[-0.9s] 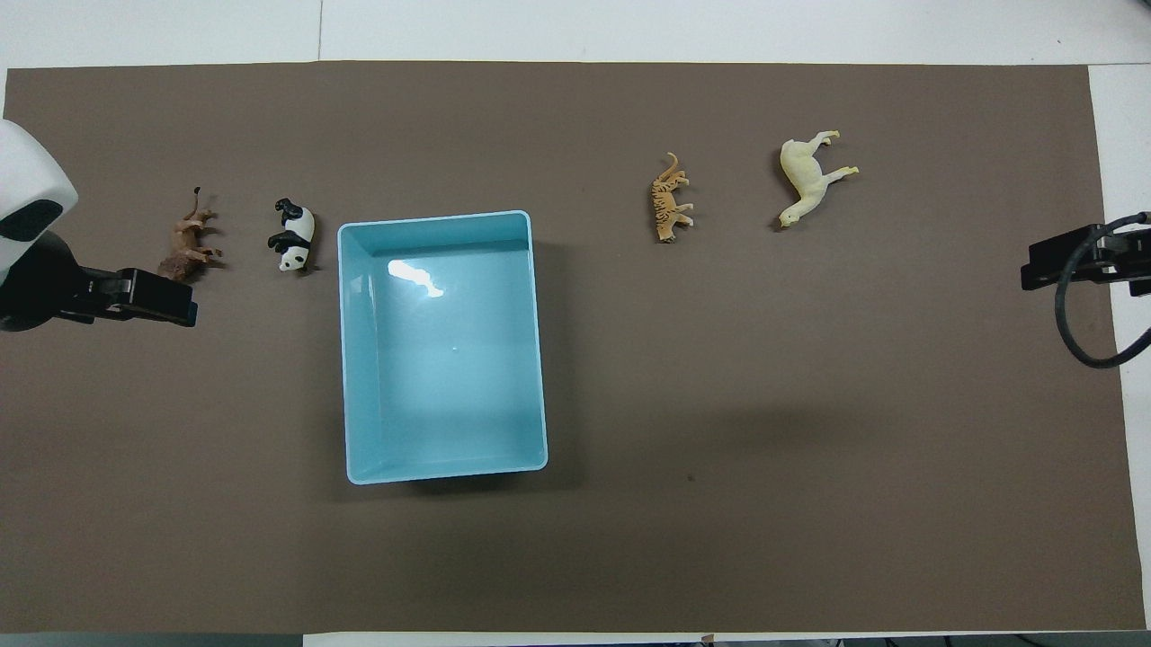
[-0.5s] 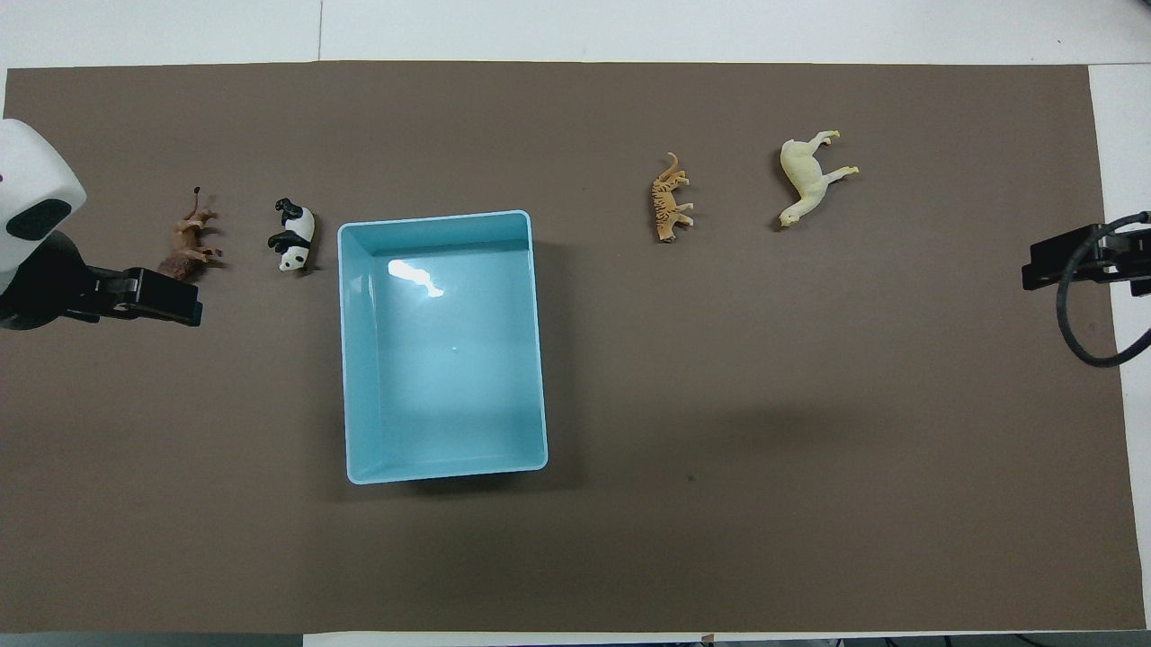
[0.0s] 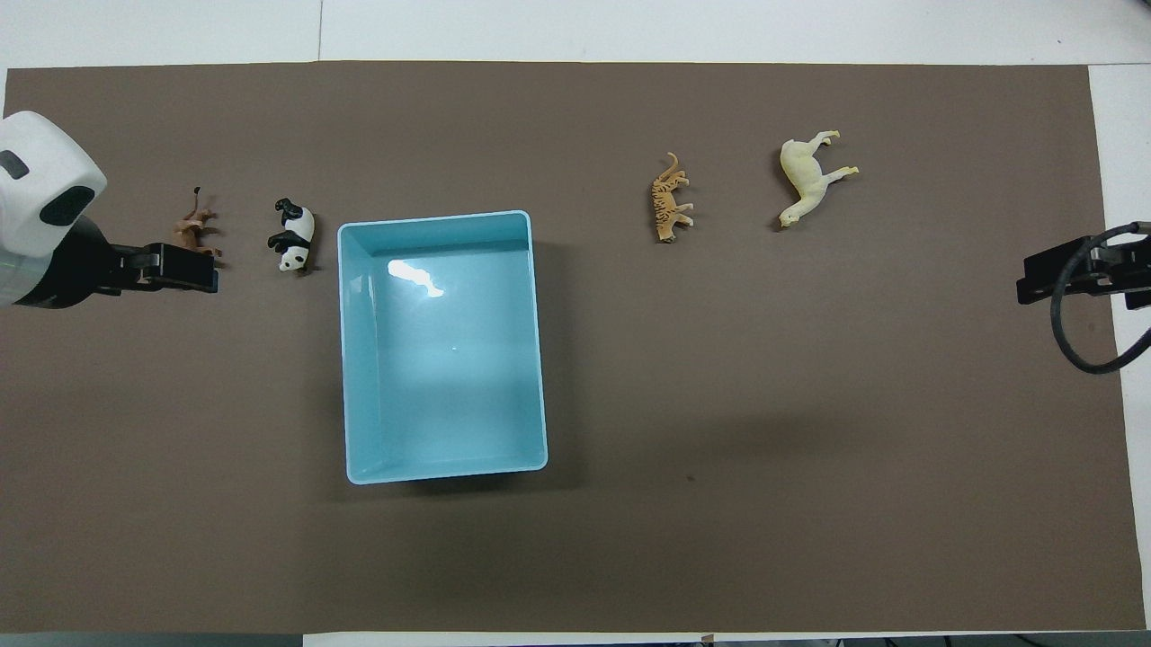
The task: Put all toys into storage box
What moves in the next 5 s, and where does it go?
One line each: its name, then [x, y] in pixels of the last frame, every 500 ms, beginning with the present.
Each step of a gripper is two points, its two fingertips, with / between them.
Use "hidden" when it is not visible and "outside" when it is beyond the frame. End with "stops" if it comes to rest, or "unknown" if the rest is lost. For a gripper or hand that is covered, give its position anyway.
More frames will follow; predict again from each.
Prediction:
black and white panda toy: [291, 234] [291, 234] [291, 234] [291, 234] [286, 235] [234, 210] [402, 249] [487, 343] [487, 343] hidden hidden
cream horse toy: [811, 176] [811, 176] [811, 176] [811, 176] [811, 176] [811, 176] [811, 176] [808, 174] [795, 162] hidden [441, 337]
robot's left gripper: [207, 281]/[116, 284] [252, 224]/[177, 232] [296, 212]/[232, 216] [307, 224]/[245, 228] [304, 234]/[261, 237] [255, 208]/[217, 212] [409, 237]/[368, 247] [370, 224]/[294, 242] [139, 187]/[62, 187] [197, 196]/[130, 195] [221, 226]/[158, 226]
robot's right gripper: [1127, 296]/[1025, 291] [1090, 265]/[994, 263] [968, 197]/[896, 218] [882, 178]/[821, 204] [845, 161]/[791, 193] [832, 165]/[780, 198] [832, 163]/[780, 195] [815, 173]/[791, 186] [771, 160]/[741, 172] [512, 285]/[478, 292] [476, 320]/[416, 324]

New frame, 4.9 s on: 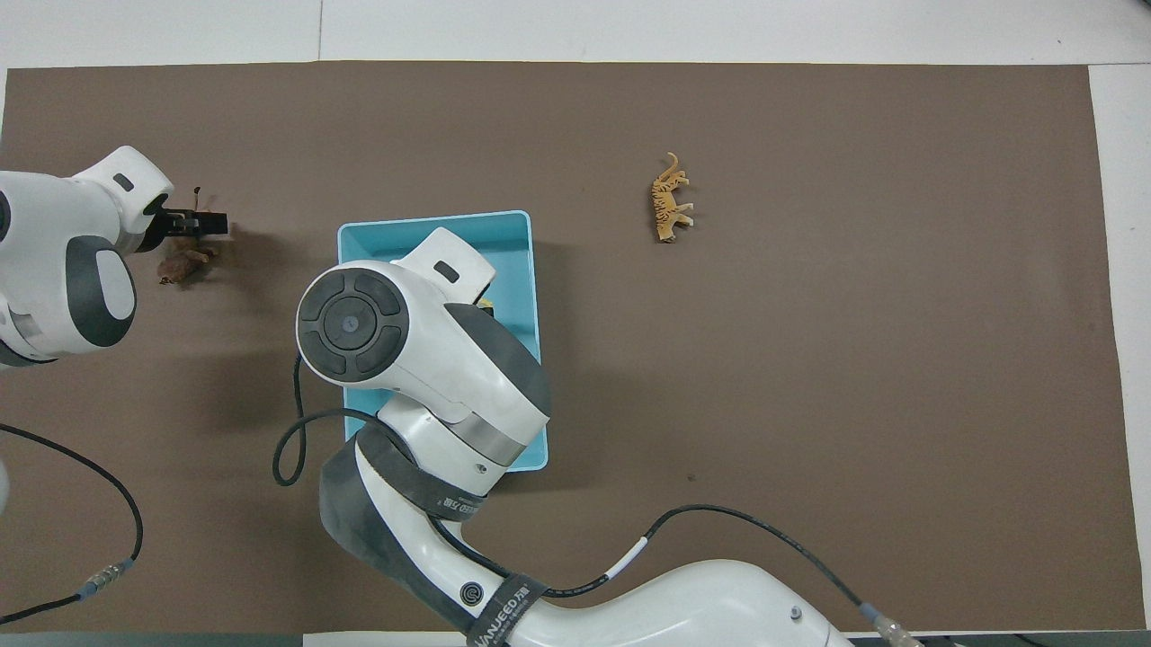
cream horse toy: [446, 334] [427, 345] [421, 349] [421, 349] [421, 349] [421, 349] hidden hidden hidden [421, 349] [421, 349]
brown lion toy: [189, 243] [181, 241] [200, 230] [326, 263] [441, 291] [459, 284] [459, 284] [459, 284] hidden [459, 284] [459, 284]
orange tiger toy: [671, 199] hidden hidden [671, 199] [671, 199] hidden hidden hidden hidden [471, 361] [471, 361]
robot's left gripper: [216, 221]/[153, 221] [207, 223]/[171, 223] [175, 192]/[150, 196] [379, 233]/[352, 242] [374, 237]/[299, 267] [207, 298]/[109, 312] [125, 311]/[26, 321] [140, 308]/[42, 317] stops
robot's right gripper: [463, 323]/[417, 327] [574, 245]/[496, 246] [736, 164]/[665, 163] [714, 186]/[652, 188] [697, 193]/[640, 196] [670, 208]/[649, 208] [556, 226]/[531, 225] [452, 320]/[409, 318] [611, 190]/[524, 180] [961, 94]/[867, 96] [1067, 220]/[964, 217]

